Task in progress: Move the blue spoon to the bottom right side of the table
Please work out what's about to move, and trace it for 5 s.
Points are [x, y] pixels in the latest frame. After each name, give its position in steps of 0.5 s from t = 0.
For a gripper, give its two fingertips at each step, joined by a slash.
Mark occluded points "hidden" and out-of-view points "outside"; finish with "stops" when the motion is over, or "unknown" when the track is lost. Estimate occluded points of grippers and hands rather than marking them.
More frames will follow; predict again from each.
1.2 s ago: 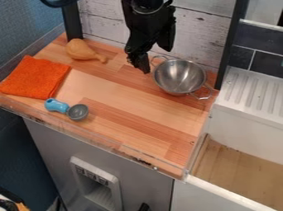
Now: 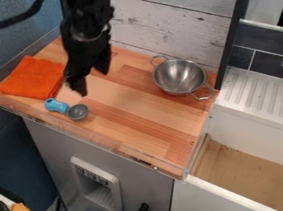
blue-handled spoon: [67, 109] [67, 109] [67, 109] [67, 109] [67, 109] [67, 109] [67, 109] [69, 107] [69, 106] [97, 94] [126, 110]
black robot gripper: [84, 96]/[105, 74] [62, 105]/[83, 86] [49, 115]/[70, 97] [46, 118]/[66, 100] [49, 111]/[68, 92] [50, 108]/[69, 89] [53, 112]/[69, 96] [58, 111]/[68, 100] [59, 111]/[67, 101] [86, 98]/[94, 88] [115, 113]/[123, 103]

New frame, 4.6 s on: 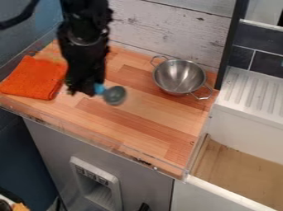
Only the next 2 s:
blue-handled spoon: [103, 91] [132, 115] [156, 137] [160, 135] [162, 134]
black robot gripper: [92, 96]/[99, 86] [121, 118]/[129, 107] [144, 137]/[154, 127] [144, 135]/[163, 120] [144, 134]/[168, 116]

